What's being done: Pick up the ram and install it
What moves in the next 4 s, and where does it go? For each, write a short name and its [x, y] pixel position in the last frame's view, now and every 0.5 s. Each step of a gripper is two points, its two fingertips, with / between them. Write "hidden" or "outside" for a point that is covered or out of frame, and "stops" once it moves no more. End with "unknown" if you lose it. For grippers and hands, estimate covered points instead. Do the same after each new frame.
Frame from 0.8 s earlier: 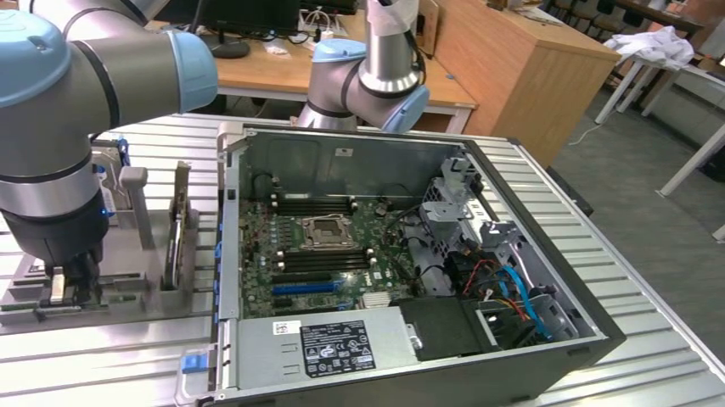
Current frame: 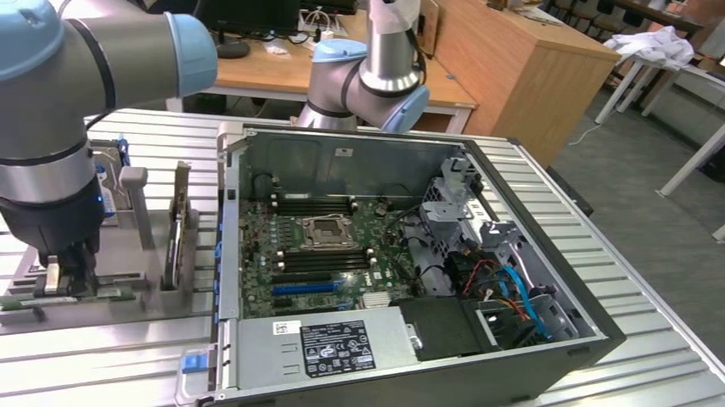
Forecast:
green RAM stick: [65, 297] [61, 288] [58, 279] [55, 270] [51, 260] [49, 251] [47, 241] [45, 231] [43, 222]
robot gripper: [80, 300]/[83, 292] [77, 290]/[80, 282] [74, 280]/[77, 272] [70, 270]/[73, 262] [67, 260]/[70, 252] [63, 250]/[67, 242] [59, 240]/[63, 233] [54, 231]/[58, 223] [50, 222]/[54, 214]

